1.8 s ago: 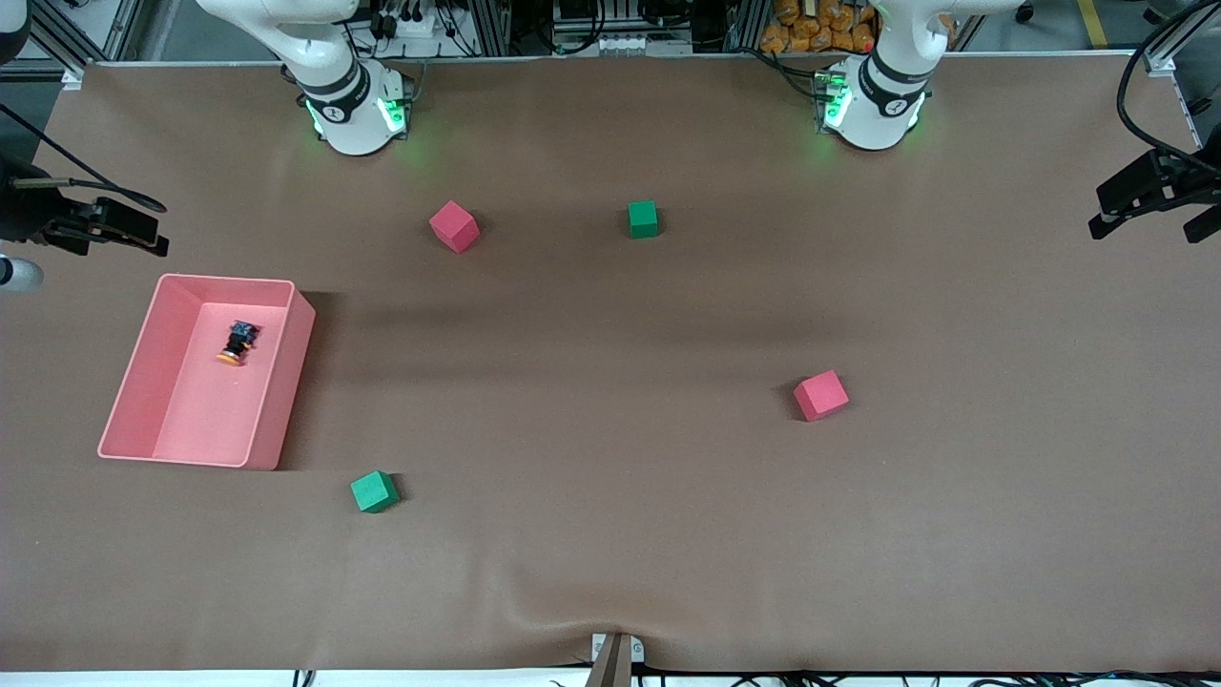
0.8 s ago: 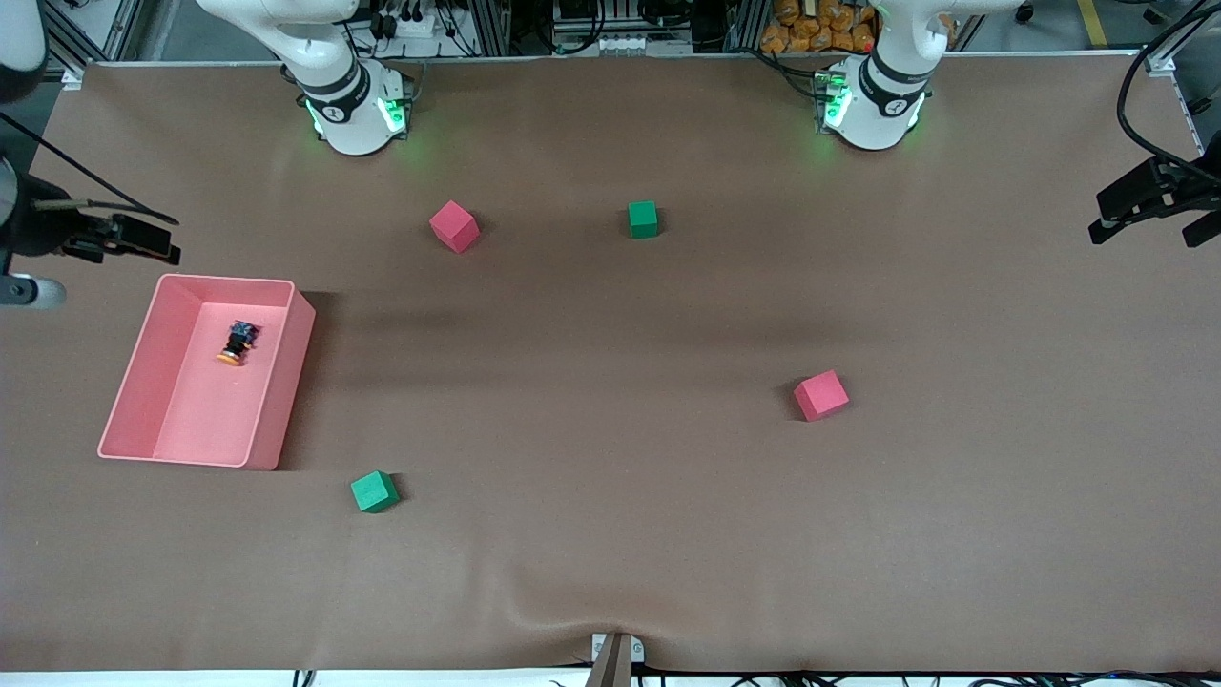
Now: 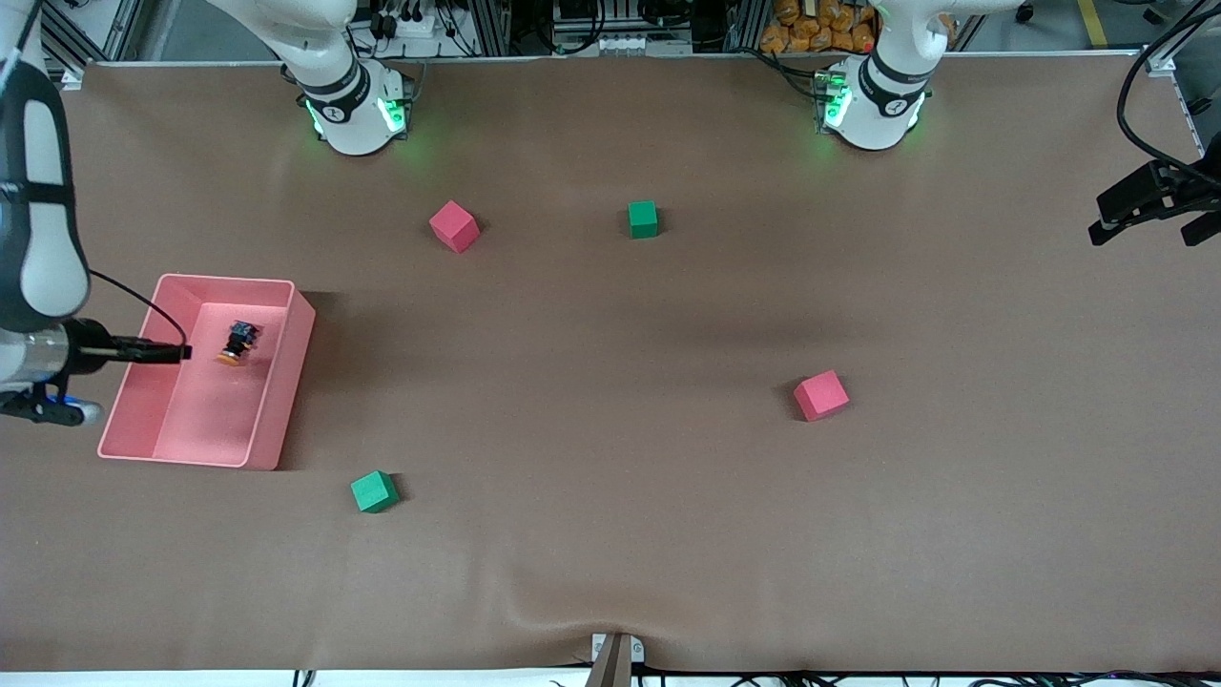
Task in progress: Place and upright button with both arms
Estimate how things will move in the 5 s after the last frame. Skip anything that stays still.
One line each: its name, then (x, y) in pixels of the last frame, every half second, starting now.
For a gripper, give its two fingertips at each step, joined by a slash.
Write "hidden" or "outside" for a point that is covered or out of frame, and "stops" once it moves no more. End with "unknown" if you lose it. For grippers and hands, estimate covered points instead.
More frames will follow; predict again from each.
robot's right gripper: (137, 343)/(187, 351) (170, 378)/(218, 386) (194, 375)/(240, 382) (200, 374)/(245, 381) (198, 367)/(244, 374) (201, 350)/(247, 356) (195, 343)/(241, 350) (203, 346)/(248, 353) (217, 348)/(242, 353) (220, 353)/(236, 355) (190, 354)/(207, 356)

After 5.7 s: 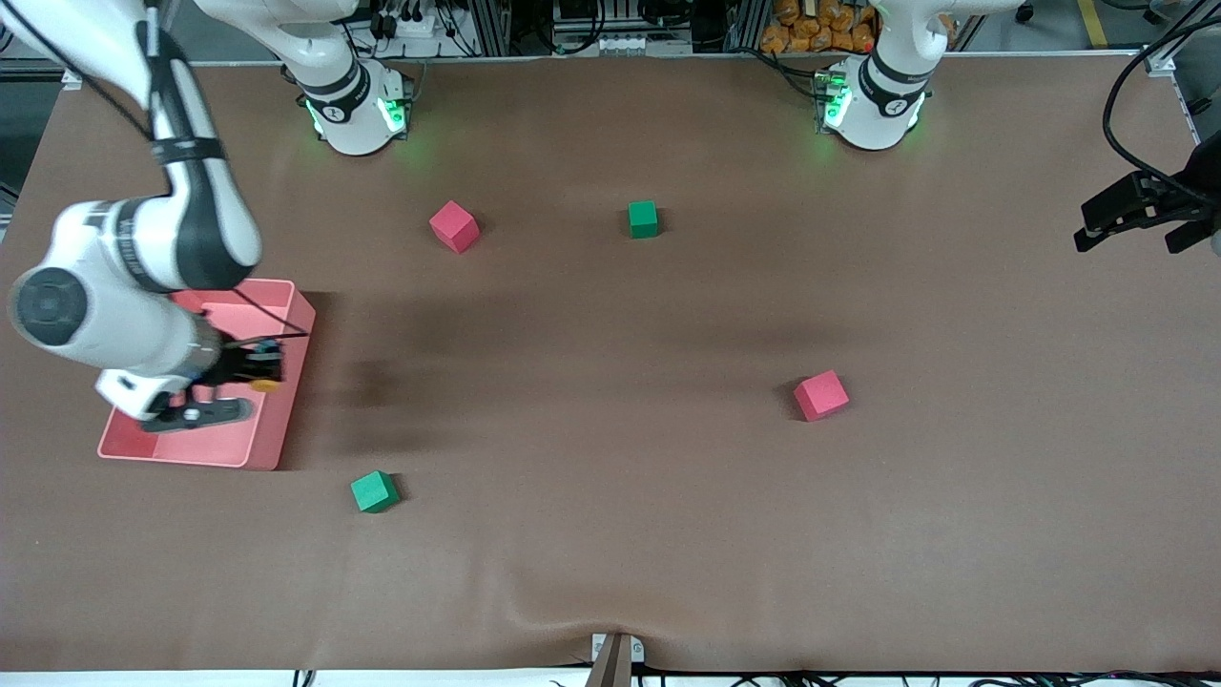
black push button with orange cap: (267, 365) (433, 377) (563, 389) (618, 377) stops
robot's left gripper: (1082, 245)/(1167, 245) (1079, 245)/(1163, 246) (1072, 251)/(1156, 252) (1067, 255)/(1150, 256) (1050, 260)/(1131, 262) (1005, 269)/(1083, 275) (944, 294)/(1018, 304) (853, 332)/(919, 336) (750, 349)/(811, 352) (676, 365)/(733, 361) (642, 366)/(696, 363)
robot's right gripper: (257, 378)/(277, 375) (435, 390)/(455, 387) (549, 398)/(568, 395) (614, 382)/(631, 380) (617, 387)/(636, 385) (598, 394)/(649, 389) (477, 402)/(537, 398) (260, 378)/(327, 373) (132, 286)/(206, 280) (50, 241)/(128, 233) (56, 243)/(134, 234)

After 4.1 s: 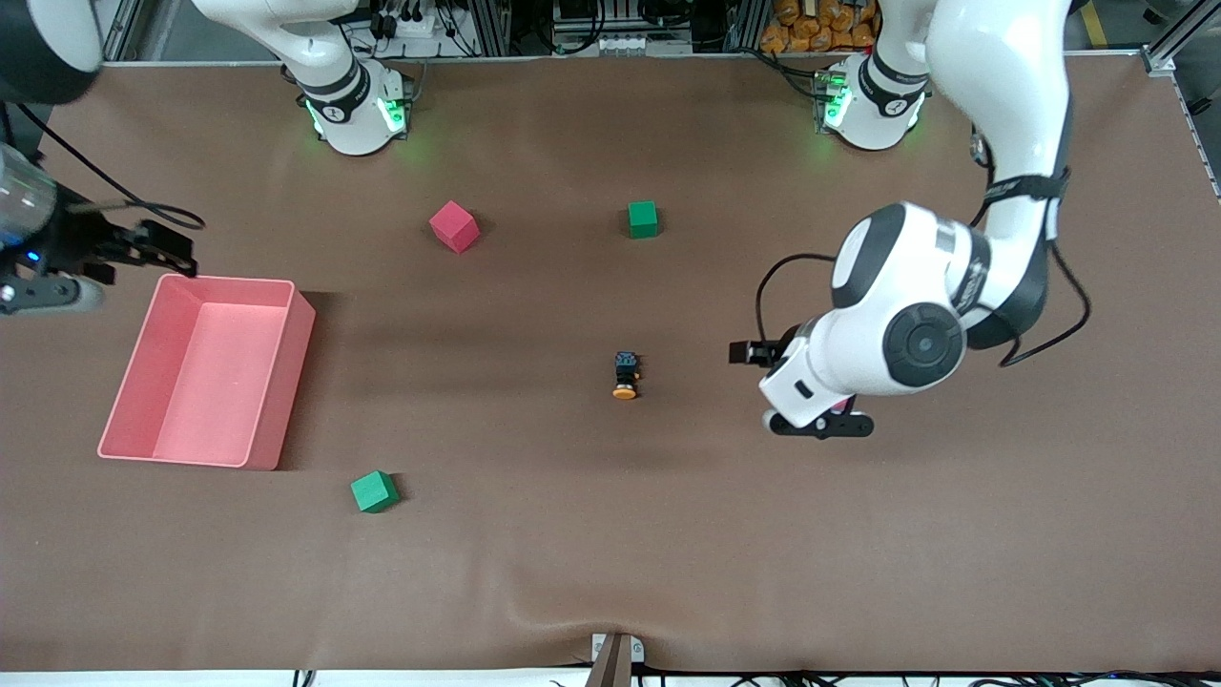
robot's left gripper: (741, 357)/(801, 358) (666, 364)/(722, 360) (637, 366)/(691, 363) (611, 360)/(661, 356) (605, 361)/(654, 358) (605, 359)/(648, 356) (607, 363)/(649, 361) (608, 367)/(647, 365) (610, 369)/(644, 367) stops
robot's right gripper: (115, 276)/(190, 270) (52, 241)/(130, 233) (57, 243)/(134, 234) stops

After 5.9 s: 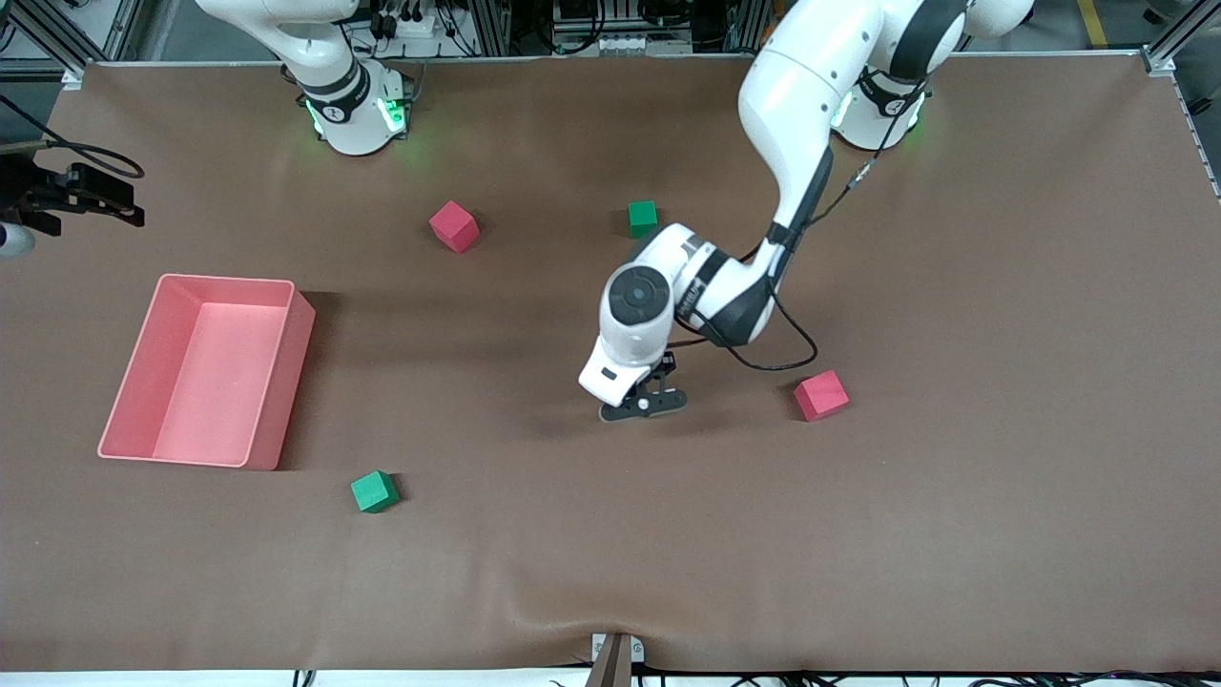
black push button with orange cap: hidden (617, 384) (602, 367) (588, 351) (586, 343) (588, 338) (594, 343) stops
robot's left gripper: (616, 387)/(638, 382) (603, 384)/(625, 375) (587, 361)/(609, 350) (579, 360)/(600, 350) (579, 356)/(600, 347) (581, 353)/(601, 345) (591, 358)/(610, 349) stops

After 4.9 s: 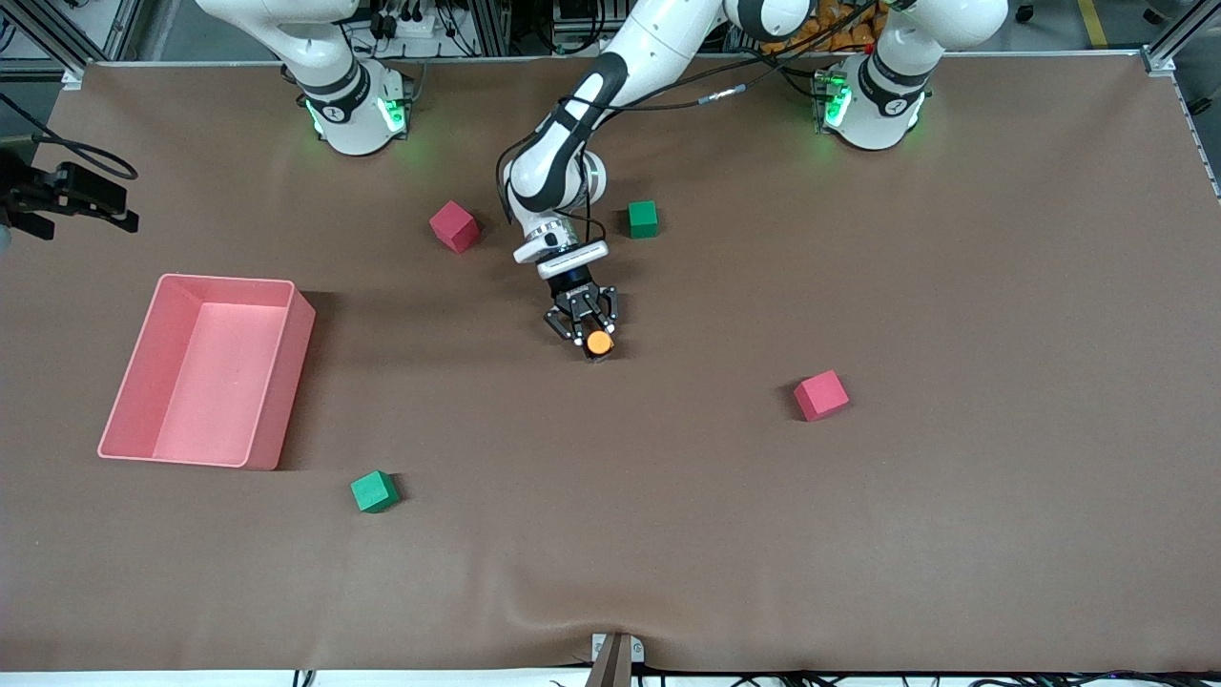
robot's left gripper: (592, 357)/(611, 349) (584, 357)/(616, 344) (570, 347)/(613, 329) (561, 320)/(604, 302) (543, 299)/(590, 276) (565, 315)/(618, 286) (637, 355)/(696, 322) (736, 395)/(802, 364) (799, 406)/(863, 379) (844, 385)/(912, 362) (948, 308)/(1024, 289)

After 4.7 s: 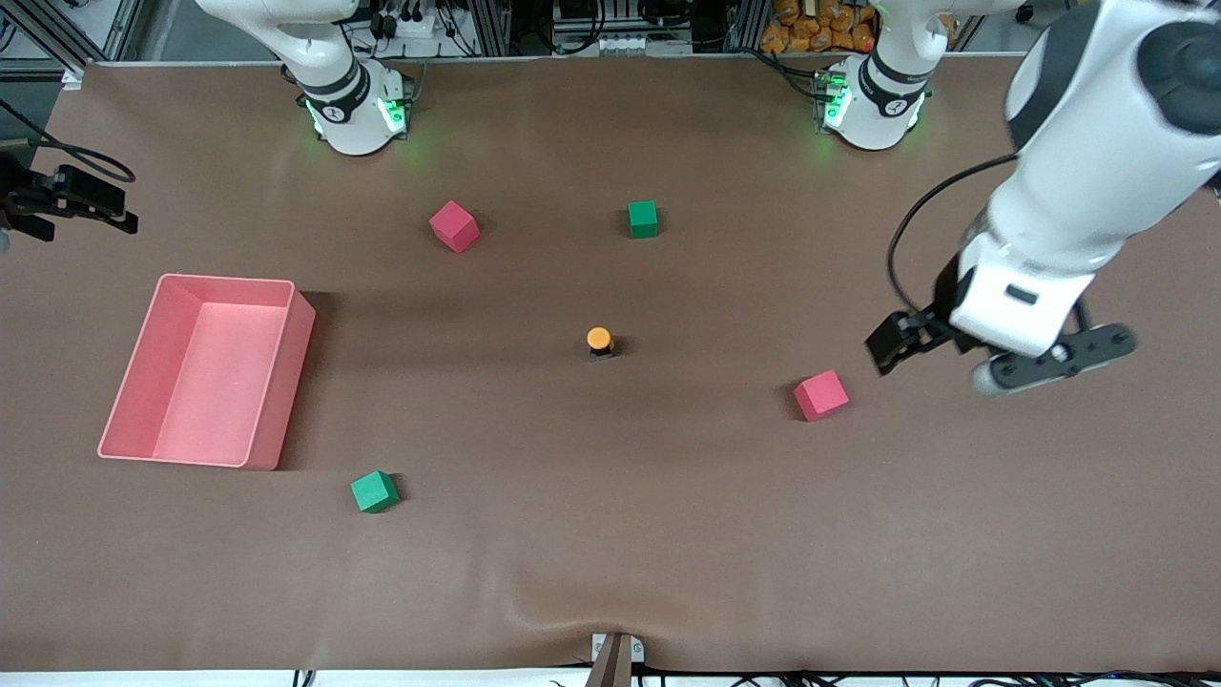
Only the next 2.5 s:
robot's left gripper: (882, 368)/(955, 346) (988, 277)/(1067, 259) (1056, 218)/(1140, 205) (1117, 240)/(1198, 233) (1102, 247)/(1182, 238) (1093, 252)/(1170, 242)

